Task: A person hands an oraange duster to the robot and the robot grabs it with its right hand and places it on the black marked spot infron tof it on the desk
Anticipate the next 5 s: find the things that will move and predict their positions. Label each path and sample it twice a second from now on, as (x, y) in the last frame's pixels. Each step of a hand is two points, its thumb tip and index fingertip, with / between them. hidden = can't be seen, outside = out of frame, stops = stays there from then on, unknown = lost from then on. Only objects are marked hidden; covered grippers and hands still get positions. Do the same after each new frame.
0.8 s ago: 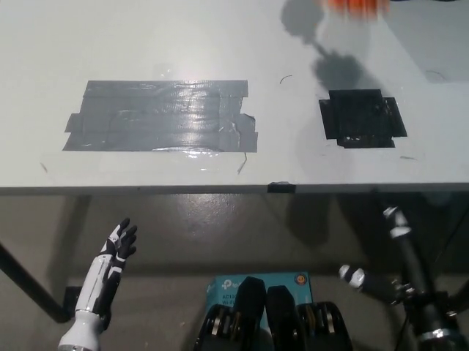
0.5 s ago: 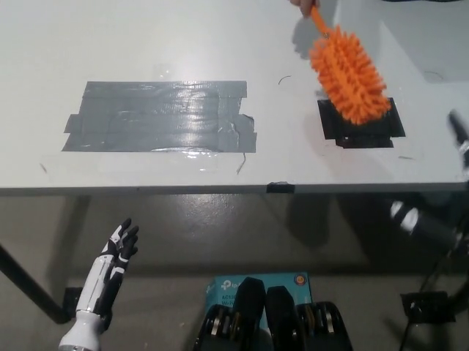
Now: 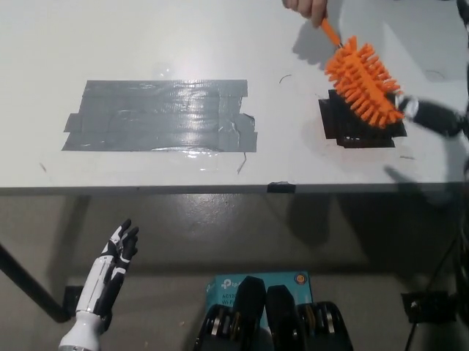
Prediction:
orange duster: (361, 76) (372, 67) (371, 61) (371, 58) (370, 33) (382, 16) (386, 61) (354, 112) (358, 126) stops
left robot hand: (136, 238)/(129, 220) (137, 237)/(130, 219) (138, 233)/(132, 214) (138, 230)/(132, 212) (138, 230)/(132, 212) (138, 226)/(132, 208) (138, 220)/(132, 203) (139, 225)/(132, 201) (146, 229)/(132, 202) (142, 227)/(132, 203) (140, 227)/(134, 208)
right robot hand: (388, 97)/(460, 1) (363, 85)/(405, 15) (347, 83)/(380, 22) (360, 84)/(381, 37) (365, 62)/(381, 19) (377, 43)/(394, 2) (380, 90)/(399, 46) (342, 127)/(359, 84) (330, 108)/(336, 56) (323, 92)/(336, 13) (337, 160)/(371, 83)
human hand: (325, 15)/(316, 26) (336, 4)/(326, 15) (338, 1)/(331, 10) (337, 5)/(329, 16) outside outside outside outside outside outside outside

